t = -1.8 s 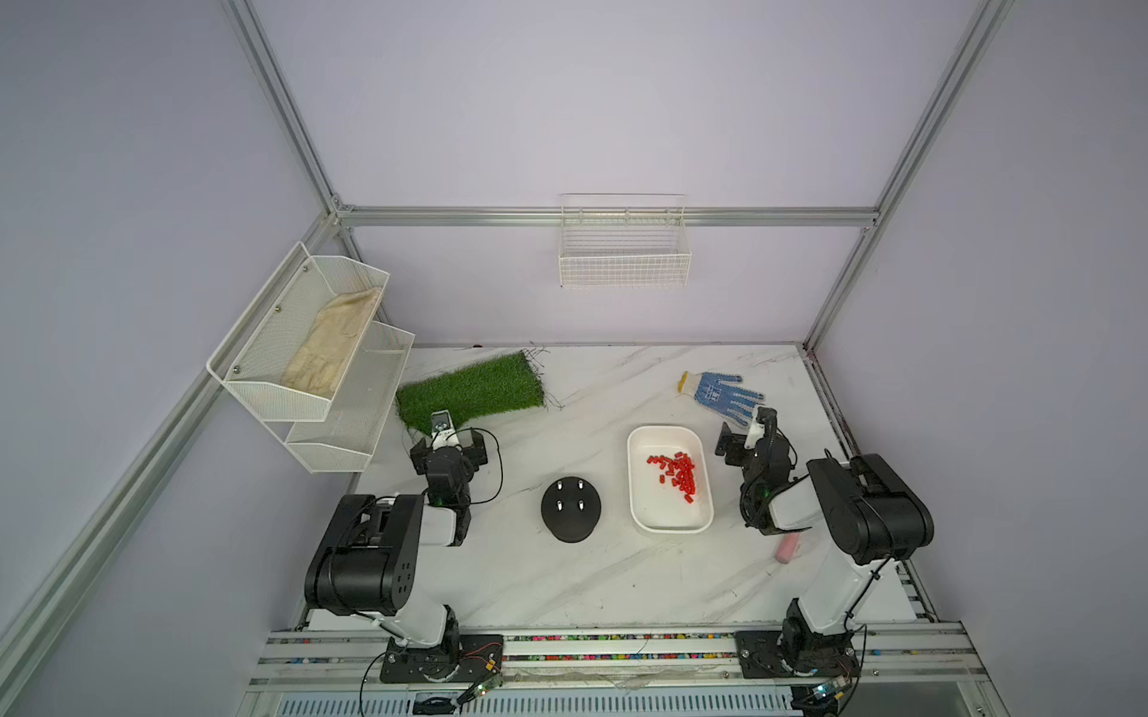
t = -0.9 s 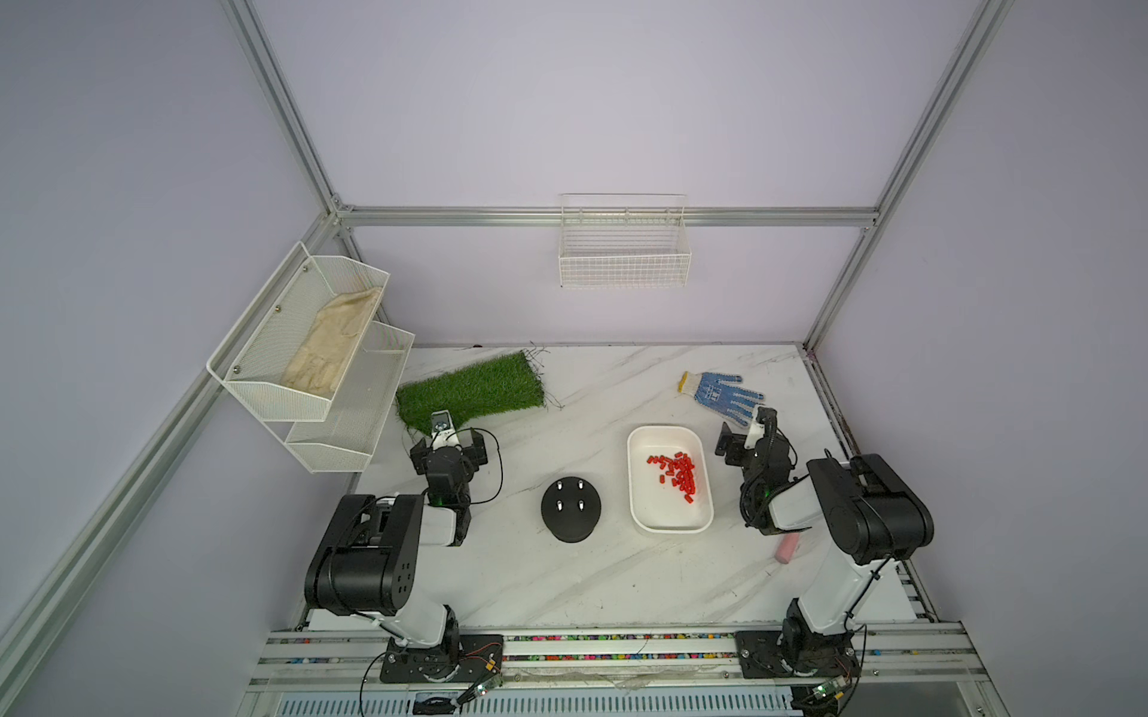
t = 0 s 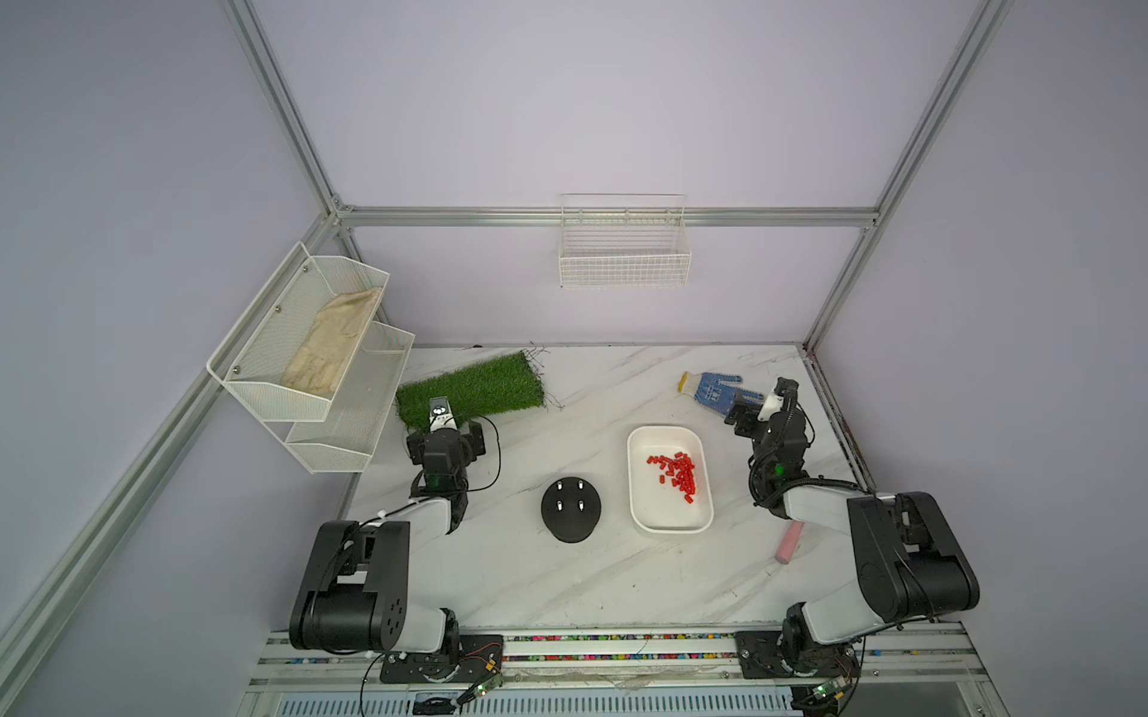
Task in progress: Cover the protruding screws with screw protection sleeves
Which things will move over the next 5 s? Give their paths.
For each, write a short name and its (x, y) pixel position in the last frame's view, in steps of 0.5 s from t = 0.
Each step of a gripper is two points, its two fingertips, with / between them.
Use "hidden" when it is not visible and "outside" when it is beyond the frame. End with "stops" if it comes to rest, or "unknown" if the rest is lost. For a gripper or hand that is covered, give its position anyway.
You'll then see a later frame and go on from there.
robot's left gripper: (423, 429)/(468, 422) (418, 414)/(457, 391) (508, 422)/(530, 410) (540, 427)/(560, 418) (567, 430)/(588, 423) (571, 435)/(593, 428) (572, 436)/(595, 428) (573, 436)/(595, 428) (574, 435)/(596, 427) (575, 435)/(597, 426) (575, 424)/(598, 415)
robot's right gripper: (738, 391)/(781, 400) (748, 350)/(777, 365) (686, 388)/(701, 393) (663, 441)/(673, 443) (661, 475)/(671, 476) (660, 476)/(669, 478) (658, 476)/(668, 478) (660, 479)/(667, 481) (659, 480)/(668, 481) (661, 481)/(666, 481) (662, 458)/(667, 459)

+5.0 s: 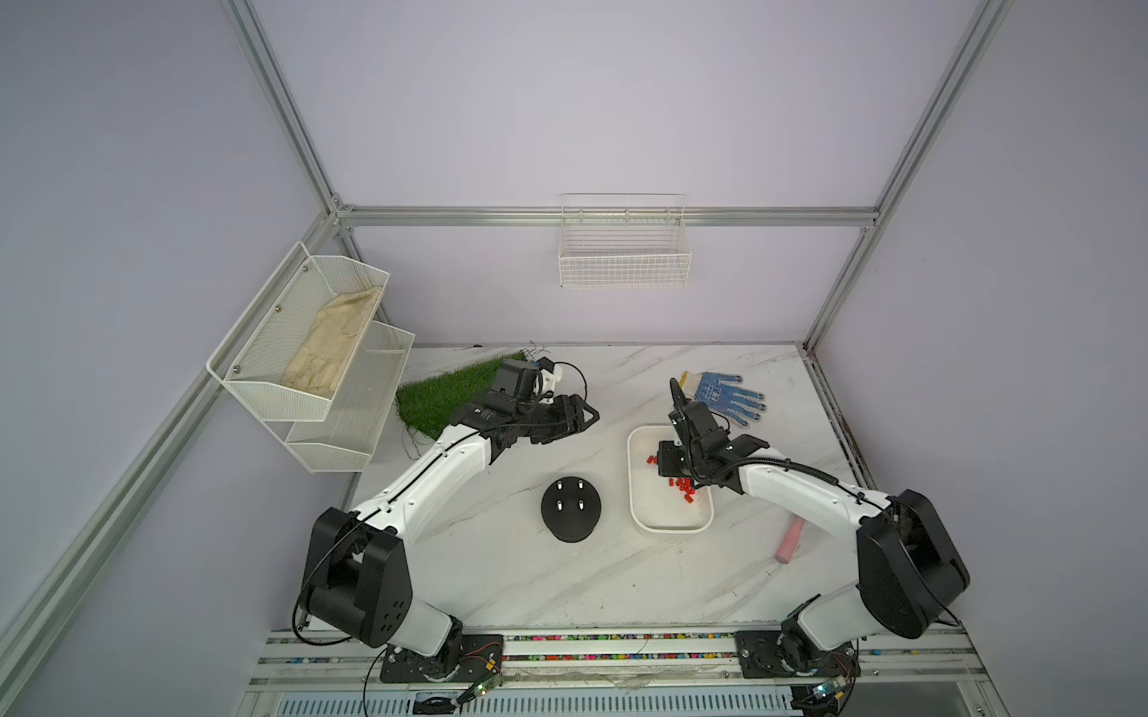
robot's left gripper: (575, 424)/(598, 416) (589, 394)/(606, 386) (609, 404)/(617, 397) (621, 409)/(626, 405) (625, 403)/(630, 399) stops
robot's right gripper: (662, 459)/(667, 459) (647, 425)/(651, 423) (632, 419)/(635, 417) (626, 425)/(629, 422) (625, 425)/(627, 423) (631, 417)/(634, 415) stops

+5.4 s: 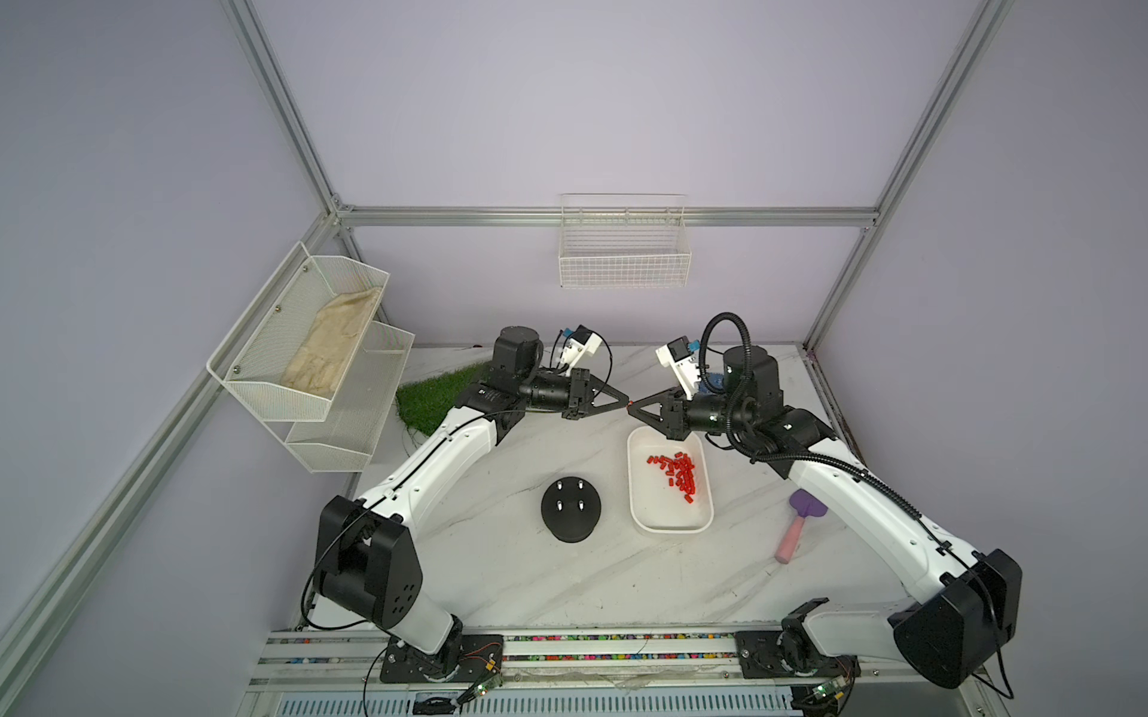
red screw protection sleeve: (630, 403) (635, 398) (640, 381) (640, 378) (648, 377) (648, 376) (648, 376) (648, 377) (648, 382) (641, 390) (623, 416)
robot's left gripper: (628, 402)/(629, 402) (636, 395)/(636, 394) (633, 376)/(633, 376) (635, 376)/(635, 375) (641, 375)/(642, 375) (643, 376)/(643, 375) (643, 376)/(643, 375) (643, 376)/(643, 375) (629, 379)/(633, 373) (565, 408)/(575, 401) (533, 458)/(546, 451)
robot's right gripper: (628, 410)/(630, 409) (634, 404)/(642, 399) (665, 383)/(673, 383) (670, 377)/(672, 380) (655, 378)/(657, 381) (653, 375)/(654, 378) (652, 377)/(653, 378) (651, 378)/(652, 379) (653, 383)/(653, 384) (646, 386)/(647, 387) (625, 414)/(627, 415)

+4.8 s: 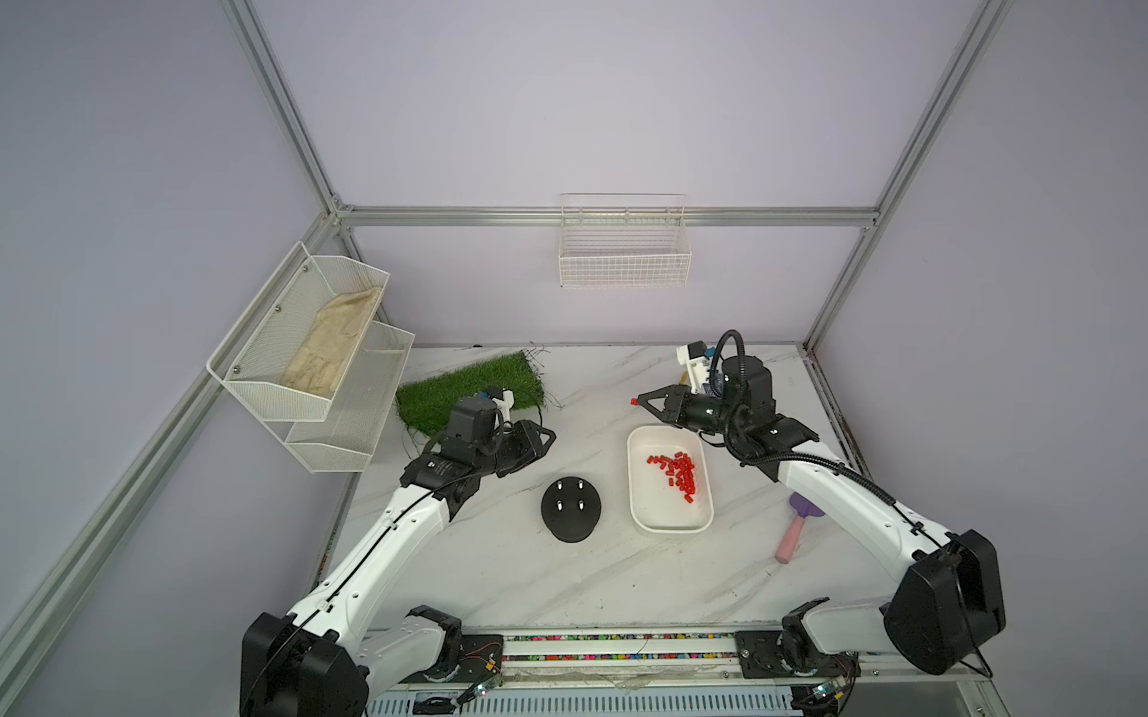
red screw protection sleeve: (635, 402) (609, 433) (590, 458) (585, 471) stops
robot's left gripper: (543, 443)/(555, 435) (525, 475)/(538, 468) (524, 485)/(538, 477) (525, 496)/(543, 488) (528, 497)/(545, 489) stops
robot's right gripper: (637, 400)/(639, 401) (608, 428)/(611, 429) (587, 455)/(590, 454) (583, 466)/(587, 465) (581, 476)/(585, 475) stops

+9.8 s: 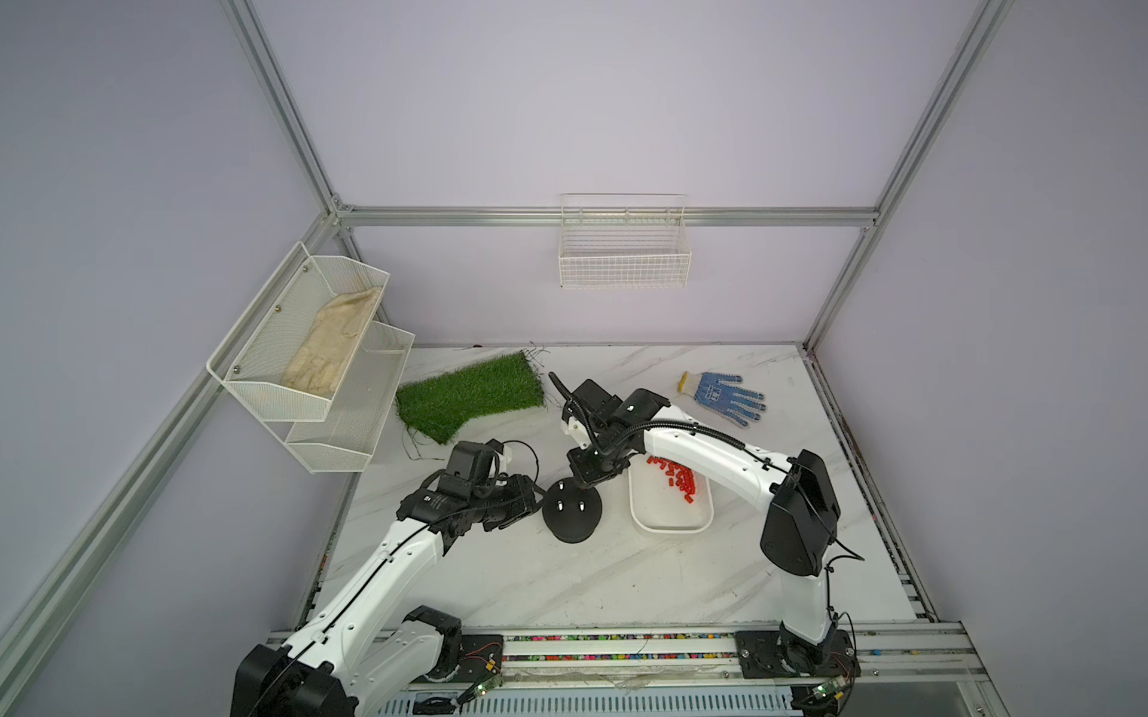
red screw protection sleeve: (581, 482) (581, 483) (581, 484) (582, 482) (586, 471) (590, 461) stops
black disc with protruding screws: (570, 509) (572, 509) (572, 509) (573, 507) (576, 495) (579, 484) stops
robot's left gripper: (532, 506)/(548, 497) (534, 507)/(551, 499) (548, 529)/(563, 522) (554, 535)/(568, 528) (556, 531)/(570, 525) (563, 513)/(578, 508) (561, 498)/(578, 493) stops
robot's right gripper: (574, 485)/(584, 481) (573, 472)/(583, 468) (614, 454)/(624, 453) (626, 452)/(635, 452) (650, 449)/(659, 450) (659, 455)/(669, 457) (663, 469)/(672, 470) (660, 462)/(670, 462) stops

